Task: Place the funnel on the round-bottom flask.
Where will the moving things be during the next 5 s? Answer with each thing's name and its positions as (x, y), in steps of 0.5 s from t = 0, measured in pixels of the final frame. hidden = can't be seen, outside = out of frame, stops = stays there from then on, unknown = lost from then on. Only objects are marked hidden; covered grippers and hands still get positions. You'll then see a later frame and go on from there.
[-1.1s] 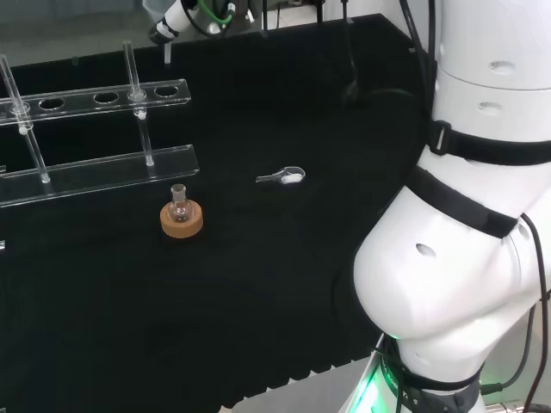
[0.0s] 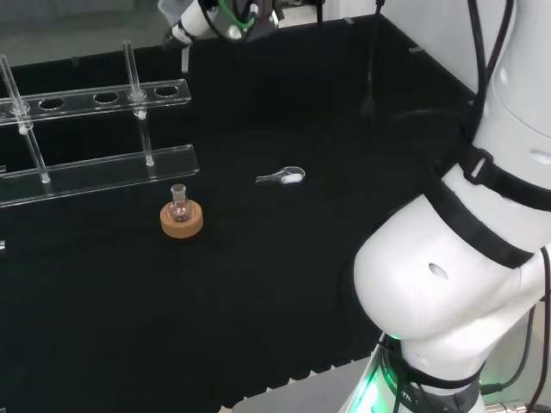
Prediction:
translucent plastic funnel: (179, 26) (178, 60) (183, 91) (182, 111) (179, 124) (177, 137) (174, 142) (172, 146) (176, 147) (178, 149) (182, 154)
robot's hand: (187, 20) (184, 57) (191, 89) (189, 109) (189, 129) (184, 138) (179, 137) (177, 143) (182, 143) (183, 146) (187, 151)

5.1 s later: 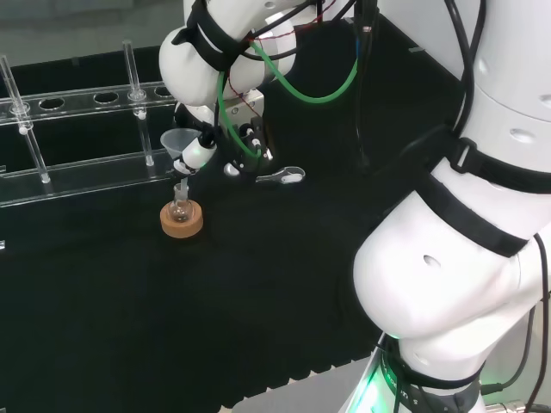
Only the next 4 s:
translucent plastic funnel: (182, 155) (182, 162) (169, 169) (169, 173) (162, 168) (158, 175) (157, 178) (149, 180) (152, 180)
small round-bottom glass flask: (181, 206) (182, 206) (169, 206) (164, 211) (163, 210) (157, 213) (156, 214) stops
cork ring stand: (182, 219) (182, 219) (170, 219) (164, 223) (164, 223) (158, 225) (156, 226) stops
robot's hand: (187, 152) (187, 159) (174, 167) (175, 172) (168, 165) (162, 172) (162, 177) (152, 179) (154, 182)

